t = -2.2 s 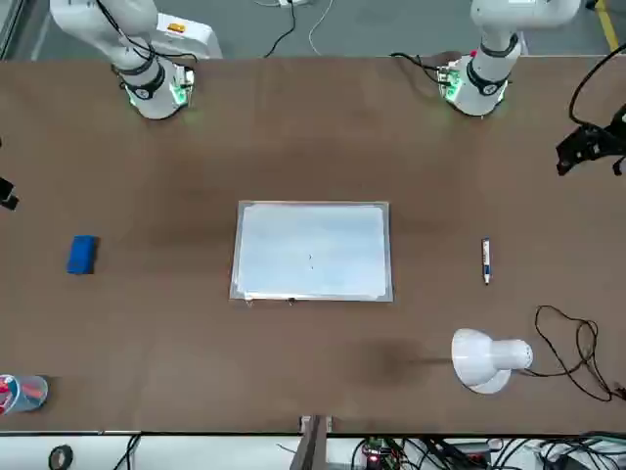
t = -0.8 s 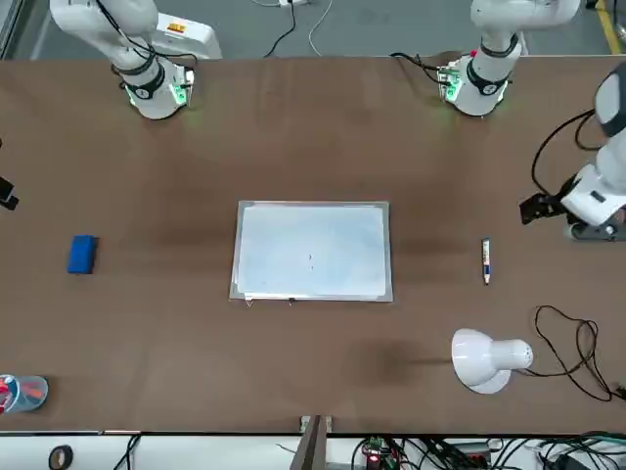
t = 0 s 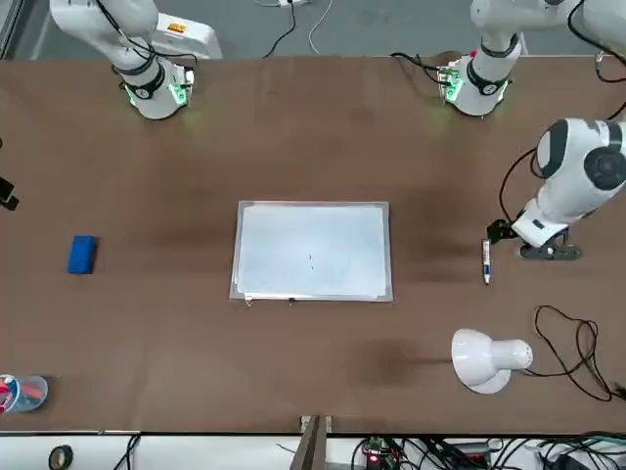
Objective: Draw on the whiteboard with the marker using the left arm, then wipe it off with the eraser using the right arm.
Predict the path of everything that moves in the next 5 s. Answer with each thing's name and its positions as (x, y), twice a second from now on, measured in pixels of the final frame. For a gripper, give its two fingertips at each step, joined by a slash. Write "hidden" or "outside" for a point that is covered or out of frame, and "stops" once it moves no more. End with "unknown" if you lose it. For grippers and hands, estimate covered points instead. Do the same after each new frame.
blue and white marker: (486, 260) (486, 260) (486, 260) (486, 260) (486, 260) (486, 260) (486, 261) (478, 260) (448, 254) (389, 241) (335, 235)
left gripper: (13, 210)/(18, 201) (12, 210)/(17, 201) (10, 210)/(15, 201) (10, 210)/(15, 201) (9, 209)/(14, 200) (7, 207)/(12, 198) stops
right gripper: (493, 243)/(488, 236) (487, 255)/(479, 250) (490, 258)/(479, 254) (491, 259)/(479, 256) (490, 258)/(478, 256) (490, 258)/(479, 257) (489, 258)/(481, 257) (481, 256)/(473, 255) (451, 248)/(443, 247) (389, 237)/(383, 235) (334, 235)/(329, 231)

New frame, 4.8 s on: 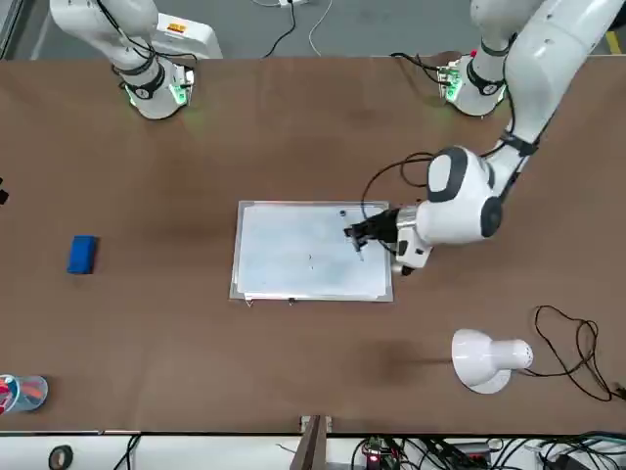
blue and white marker: (352, 235) (308, 234) (293, 233) (283, 233) (279, 235) (281, 238) (280, 236) (281, 235) (282, 236) stops
right gripper: (351, 235)/(346, 231) (307, 235)/(302, 230) (290, 234)/(288, 228) (279, 234)/(278, 228) (276, 237)/(277, 231) (278, 239)/(279, 234) (277, 238)/(278, 232) (277, 237)/(278, 231) (279, 238)/(280, 232) stops

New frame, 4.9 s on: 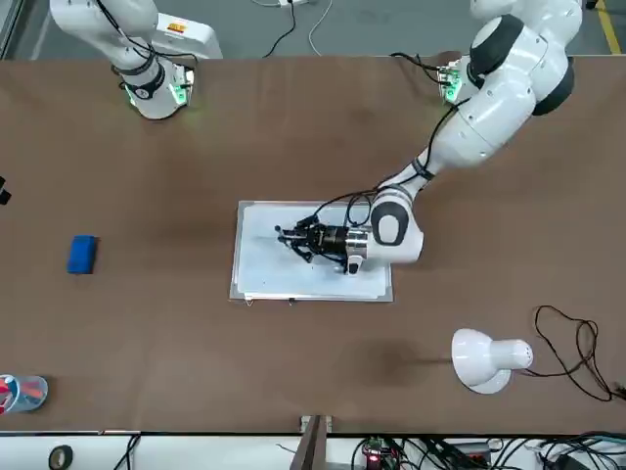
blue and white marker: (285, 239) (287, 240) (289, 242) (291, 243) (295, 243) (298, 245) (298, 250) (307, 259) (342, 270) (399, 276) (442, 277)
left gripper: (6, 205)/(11, 196) (6, 205)/(11, 196) (6, 205)/(11, 196) (6, 205)/(10, 196) (4, 205)/(9, 196) (3, 205)/(8, 196) (5, 205)/(10, 196) (4, 204)/(8, 196) (1, 204)/(4, 196) outside (32, 240)/(36, 235)
right gripper: (282, 240)/(283, 234) (284, 241)/(285, 235) (286, 242)/(288, 236) (288, 243)/(290, 237) (292, 244)/(294, 238) (295, 246)/(297, 240) (295, 251)/(297, 245) (303, 261)/(305, 254) (338, 272)/(340, 265) (395, 278)/(399, 272) (437, 280)/(443, 274)

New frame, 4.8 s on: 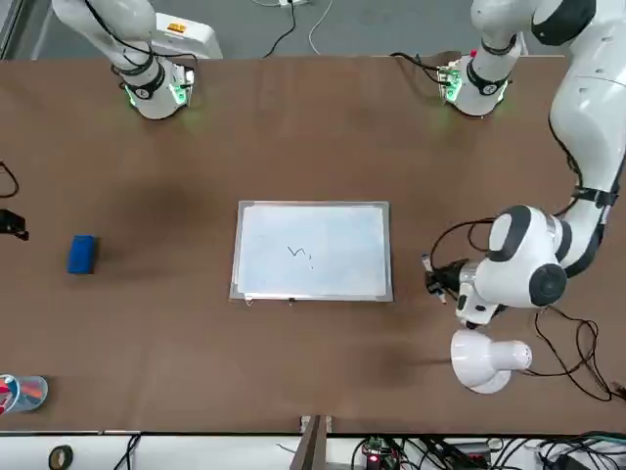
blue and white marker: (434, 279) (453, 275) (471, 270) (482, 267) stops
left gripper: (23, 239)/(27, 234) (44, 242)/(50, 237) (64, 245)/(73, 239) (76, 248)/(89, 243) (73, 249)/(92, 245) (69, 250)/(93, 247) (68, 252)/(95, 249) stops
right gripper: (430, 282)/(435, 276) (448, 276)/(454, 271) (465, 270)/(472, 266) (475, 265)/(484, 262) (475, 263)/(484, 261) (474, 262)/(485, 260) (471, 264)/(485, 262) (468, 266)/(484, 264) (480, 271)/(486, 264) (510, 248)/(508, 238) (539, 215)/(535, 204)

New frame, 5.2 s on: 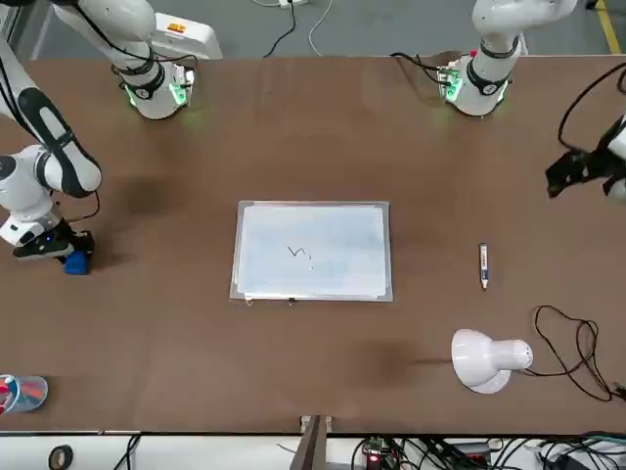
blue eraser: (78, 256) (79, 257) (82, 258) (105, 267) (136, 274) (175, 274) (210, 267) (240, 258) (247, 256) (254, 255) (261, 253)
left gripper: (65, 257)/(91, 254) (66, 257)/(91, 254) (68, 258)/(94, 256) (92, 266)/(117, 264) (122, 273)/(147, 270) (162, 273)/(187, 271) (198, 266)/(221, 264) (229, 255)/(251, 255) (236, 254)/(259, 255) (243, 253)/(266, 255) (250, 251)/(274, 253)
right gripper: (552, 197)/(548, 186) (560, 155)/(557, 146) (561, 152)/(559, 143) (559, 156)/(556, 147) (559, 159)/(556, 150) (560, 161)/(557, 153) (564, 163)/(561, 154) (567, 164)/(564, 156) (571, 165)/(567, 156) (574, 166)/(570, 157) (577, 167)/(573, 158)

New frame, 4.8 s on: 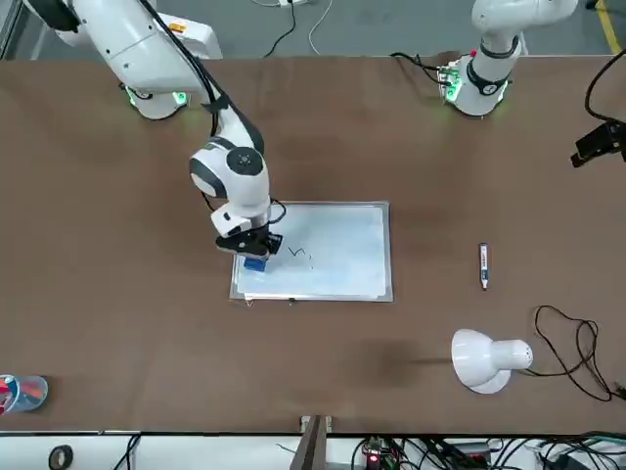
blue eraser: (258, 255) (266, 251) (273, 247) (281, 249) (288, 251) (297, 252) (298, 254) (290, 254) (281, 251) (273, 249) (270, 249)
left gripper: (247, 253)/(271, 255) (255, 250)/(278, 251) (262, 246)/(285, 248) (269, 247)/(293, 250) (277, 249)/(300, 252) (286, 250)/(309, 253) (286, 251)/(309, 255) (279, 252)/(302, 255) (270, 250)/(293, 253) (262, 248)/(284, 251) (259, 248)/(282, 251)

